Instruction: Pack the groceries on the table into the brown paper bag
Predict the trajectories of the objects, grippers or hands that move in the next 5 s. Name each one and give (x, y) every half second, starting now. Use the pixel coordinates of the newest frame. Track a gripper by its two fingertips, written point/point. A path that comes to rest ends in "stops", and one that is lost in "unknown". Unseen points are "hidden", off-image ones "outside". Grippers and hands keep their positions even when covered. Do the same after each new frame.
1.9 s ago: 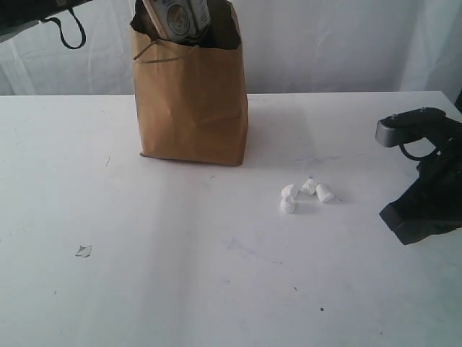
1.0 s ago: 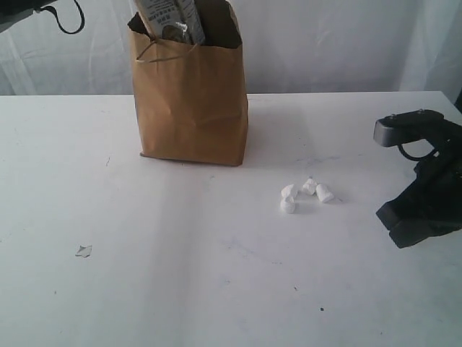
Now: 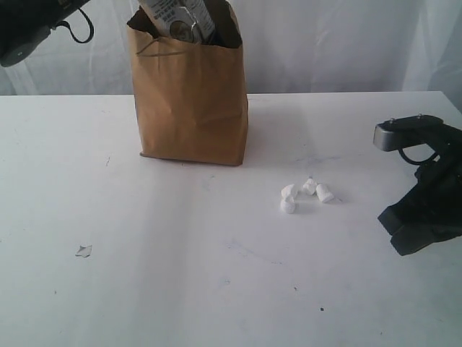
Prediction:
printed food package: (181, 23) (181, 23) (175, 21) (174, 23) (175, 27) (176, 29) (165, 25) stops
robot's right gripper: (398, 247)/(398, 247) (398, 249)/(398, 249) (398, 249)/(398, 249) (397, 248)/(397, 248) (397, 248)/(397, 248) (391, 247)/(391, 247) (391, 246)/(391, 246) (388, 236)/(388, 236) (407, 208)/(407, 208) (377, 205)/(377, 205) (367, 193)/(381, 189)

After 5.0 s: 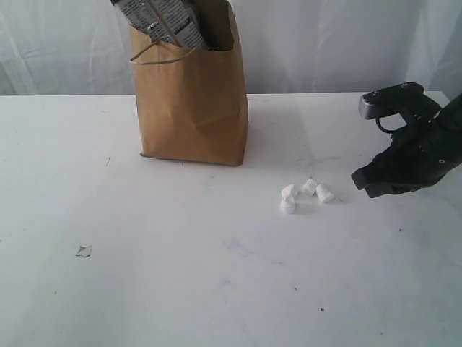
white marshmallow: (325, 193) hidden hidden hidden (325, 193) (325, 193) (325, 193) hidden (318, 189) (278, 71) (249, 34)
robot's right gripper: (367, 193)/(381, 189) (311, 200)/(346, 189) (314, 202)/(340, 193) (325, 203)/(330, 202) (324, 184)/(324, 184) (314, 172)/(330, 164) (309, 193)/(333, 182) (311, 201)/(333, 191) (319, 198)/(321, 197) (279, 72)/(280, 73) outside

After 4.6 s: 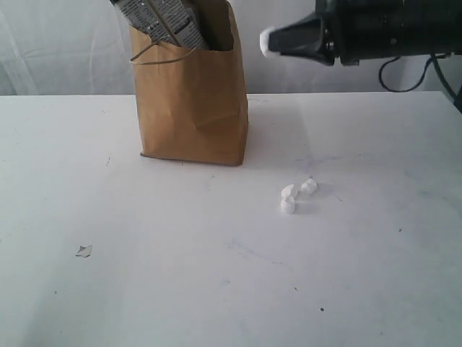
white marshmallow: (268, 42) (245, 32) (222, 22) (199, 12) hidden hidden hidden hidden hidden hidden hidden
robot's right gripper: (270, 39)/(271, 40) outside (193, 32)/(194, 32) (202, 18)/(203, 17) (186, 35)/(221, 20) outside (283, 117)/(284, 117) (268, 210)/(289, 172) (268, 206)/(298, 187) (277, 208)/(290, 201) (277, 185)/(278, 185)

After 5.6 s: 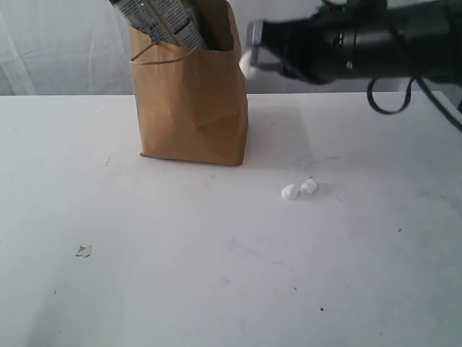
white marshmallow: (289, 192) (289, 192) (289, 192) (289, 192) hidden hidden hidden hidden (267, 142) hidden hidden
robot's right gripper: (256, 60)/(257, 61) (208, 13)/(209, 13) (214, 23)/(215, 23) (196, 25)/(232, 20) (287, 70)/(320, 52) (273, 212)/(287, 185) (271, 199)/(290, 176) (286, 198)/(301, 186) (301, 184)/(302, 183) outside (209, 25)/(210, 24)

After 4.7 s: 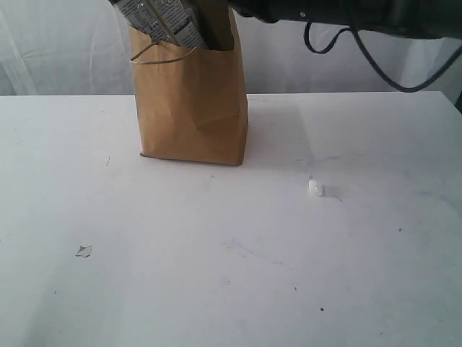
white marshmallow: (315, 188) (315, 188) (315, 188) (315, 188) (315, 188) hidden (269, 119) (235, 63) (210, 21) hidden hidden
robot's right gripper: outside (205, 32)/(218, 29) (235, 13)/(265, 1) (299, 171)/(326, 161) (296, 189)/(323, 179) (301, 194)/(323, 185) (299, 164)/(302, 164) outside (209, 36)/(212, 36) (197, 37)/(221, 32) outside

